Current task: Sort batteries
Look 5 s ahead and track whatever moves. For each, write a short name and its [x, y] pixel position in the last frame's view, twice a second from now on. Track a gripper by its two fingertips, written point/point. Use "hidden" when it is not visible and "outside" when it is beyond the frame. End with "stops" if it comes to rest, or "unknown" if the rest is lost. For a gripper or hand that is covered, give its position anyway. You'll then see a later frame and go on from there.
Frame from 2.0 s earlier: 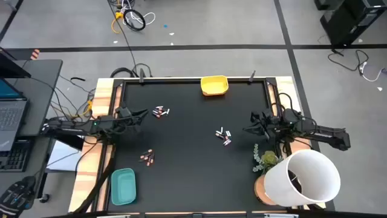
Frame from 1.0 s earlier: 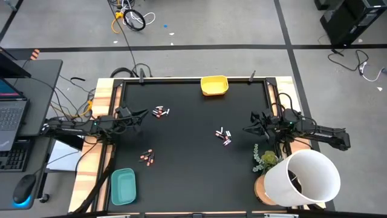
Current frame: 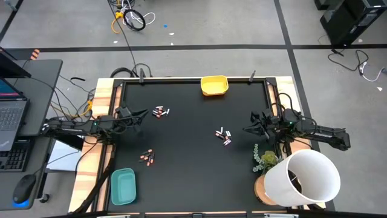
left gripper: [148, 110]/[148, 111] [145, 105]/[146, 107] [143, 103]/[144, 105] [143, 103]/[144, 104] [145, 105]/[146, 107] [149, 110]/[149, 112] [148, 109]/[148, 111] [145, 104]/[146, 107] [145, 103]/[147, 106] [147, 104]/[149, 108] [145, 101]/[148, 105]
right gripper: [243, 128]/[243, 130] [243, 128]/[243, 130] [243, 127]/[243, 128] [244, 122]/[243, 124] [247, 116]/[247, 117] [242, 117]/[241, 118] [226, 115]/[226, 117] [214, 116]/[214, 120] [216, 125]/[216, 132] [220, 129]/[221, 139] [218, 126]/[220, 135]

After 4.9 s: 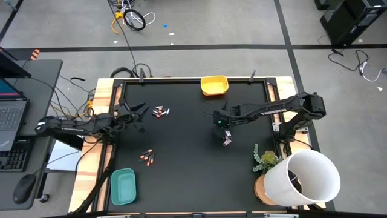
slim black and silver battery: [229, 133] [229, 133] [229, 133] [230, 133] [230, 133] [234, 133] [239, 133] [242, 133] [246, 132] [251, 132] [254, 131]
right gripper: [218, 127]/[220, 136] [217, 126]/[220, 134] [218, 127]/[220, 134] [219, 128]/[220, 133] [219, 129]/[220, 132] [218, 128]/[219, 131] [215, 124]/[215, 127] [210, 112]/[210, 115] [206, 97]/[205, 100] [208, 89]/[207, 92] [212, 93]/[210, 99]

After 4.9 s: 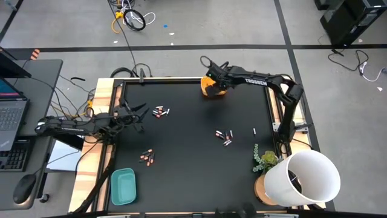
left gripper: [146, 103]/[149, 108] [148, 104]/[150, 109] [149, 105]/[151, 110] [149, 107]/[151, 112] [154, 109]/[154, 116] [155, 110]/[154, 118] [157, 113]/[155, 121] [158, 115]/[156, 124] [156, 114]/[154, 125] stops
right gripper: [210, 88]/[209, 94] [217, 111]/[217, 117] [226, 131]/[228, 136] [227, 130]/[229, 136] [224, 127]/[226, 134] [227, 121]/[222, 131] [219, 123]/[217, 135] [214, 126]/[215, 139] [220, 129]/[221, 142] stops

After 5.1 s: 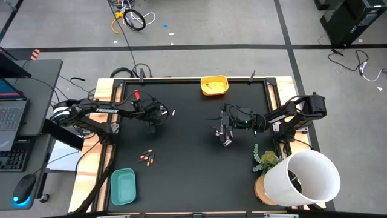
slim black and silver battery: [174, 113] [177, 114] [181, 115] [185, 116] [190, 117] [191, 118] stops
left gripper: [154, 113]/[151, 124] [155, 115]/[154, 120] [151, 131]/[149, 134] [145, 149]/[143, 152] [138, 168]/[136, 170] [134, 173]/[132, 176] [131, 174]/[128, 178] [127, 176]/[124, 180] [158, 156]/[156, 161] [176, 124]/[175, 130] [183, 123]/[183, 131]
right gripper: [222, 130]/[223, 141] [222, 130]/[223, 141] [220, 129]/[221, 140] [217, 127]/[219, 138] [215, 126]/[216, 136] [214, 125]/[216, 135] stops

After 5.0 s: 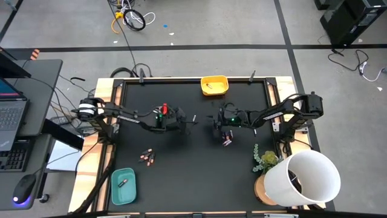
slim black and silver battery: [194, 118] [194, 118] hidden hidden hidden hidden hidden hidden hidden hidden [219, 84]
black and copper battery: [152, 158] [152, 158] [153, 158] [154, 158] [157, 159] [162, 160] [168, 160] [174, 161] [180, 162] [187, 163] [193, 164]
left gripper: [183, 123]/[183, 131] [175, 124]/[174, 133] [172, 125]/[171, 132] [171, 125]/[172, 129] [172, 125]/[173, 129] [172, 128]/[172, 134] [174, 131]/[173, 137] [175, 131]/[176, 137] [177, 134]/[178, 139] [179, 137]/[179, 144] [182, 145]/[180, 155]
right gripper: [216, 124]/[218, 133] [204, 120]/[206, 128] [194, 118]/[198, 126] [191, 120]/[196, 125] [192, 120]/[195, 123] [193, 120]/[195, 122] [201, 110]/[202, 113] [213, 94]/[213, 98] [220, 96]/[220, 101] [224, 111]/[224, 116] [227, 124]/[229, 132]

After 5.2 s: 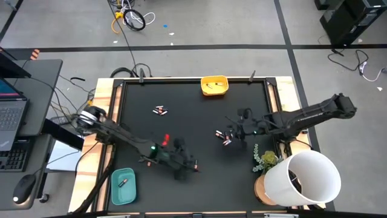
left gripper: [184, 155]/[180, 170] [198, 158]/[194, 170] [200, 161]/[196, 169] [197, 162]/[194, 168] [192, 162]/[190, 165] [175, 161]/[173, 164] [145, 175]/[142, 177] [136, 177]/[133, 179] [129, 178]/[125, 180] [136, 170]/[130, 174] [141, 163]/[136, 168]
right gripper: [229, 127]/[232, 137] [232, 131]/[237, 141] [233, 132]/[239, 142] [233, 132]/[239, 142] [233, 132]/[239, 142] [233, 132]/[238, 142] [232, 132]/[236, 142] [232, 133]/[235, 143] stops

